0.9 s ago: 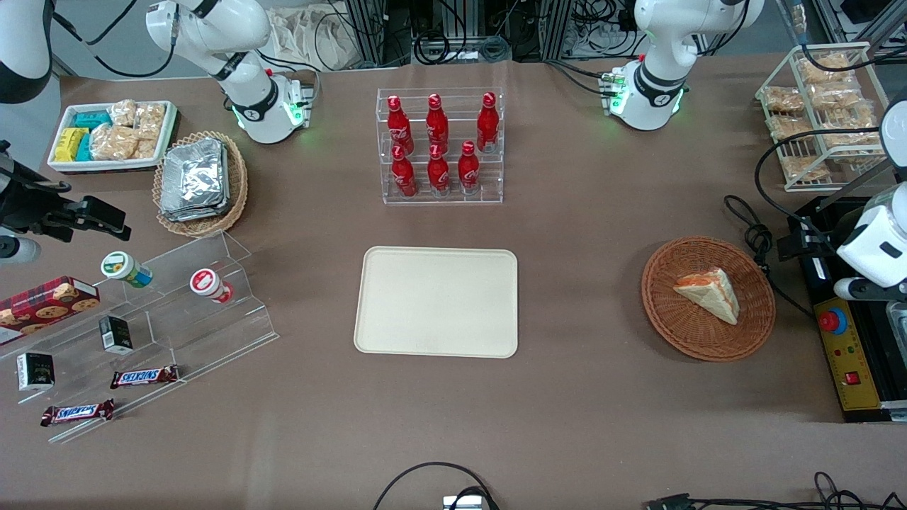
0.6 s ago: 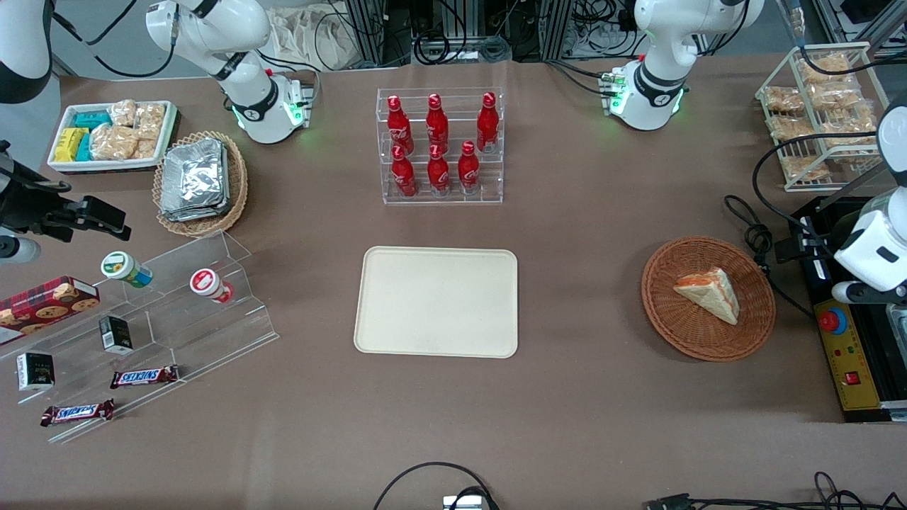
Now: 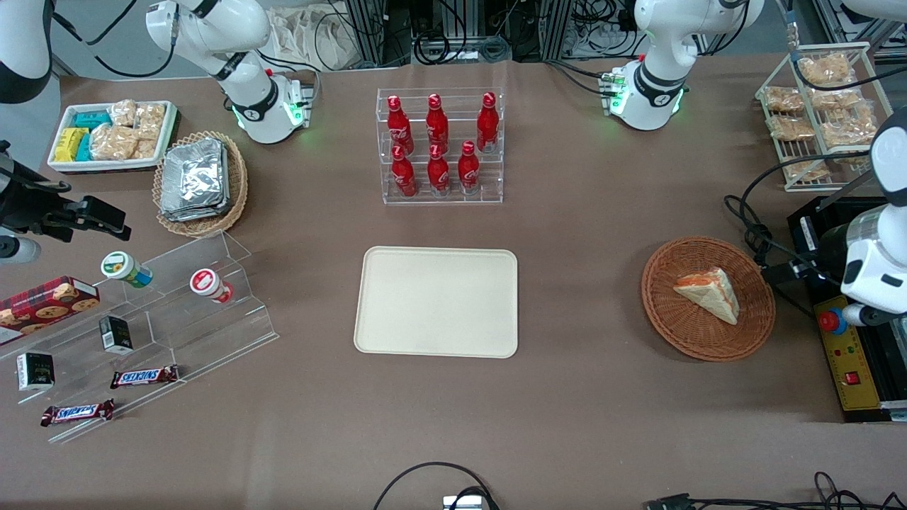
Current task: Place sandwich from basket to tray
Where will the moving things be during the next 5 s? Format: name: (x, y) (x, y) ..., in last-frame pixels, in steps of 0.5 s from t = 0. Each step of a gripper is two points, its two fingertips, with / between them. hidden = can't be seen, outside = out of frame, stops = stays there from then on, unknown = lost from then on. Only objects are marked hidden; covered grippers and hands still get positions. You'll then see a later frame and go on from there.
triangular sandwich: (710, 295) (710, 295) (710, 295) (710, 295) (710, 295) (714, 298) (726, 310) (669, 312) (545, 305) (487, 309) (487, 308)
gripper: (767, 276)/(814, 258) (767, 304)/(795, 273) (732, 306)/(755, 274) (699, 299)/(721, 268) (699, 295)/(715, 272) (705, 296)/(712, 285) (733, 296)/(739, 289) (662, 295)/(671, 290) (540, 280)/(548, 279) (485, 293)/(492, 292) (482, 293)/(503, 293)

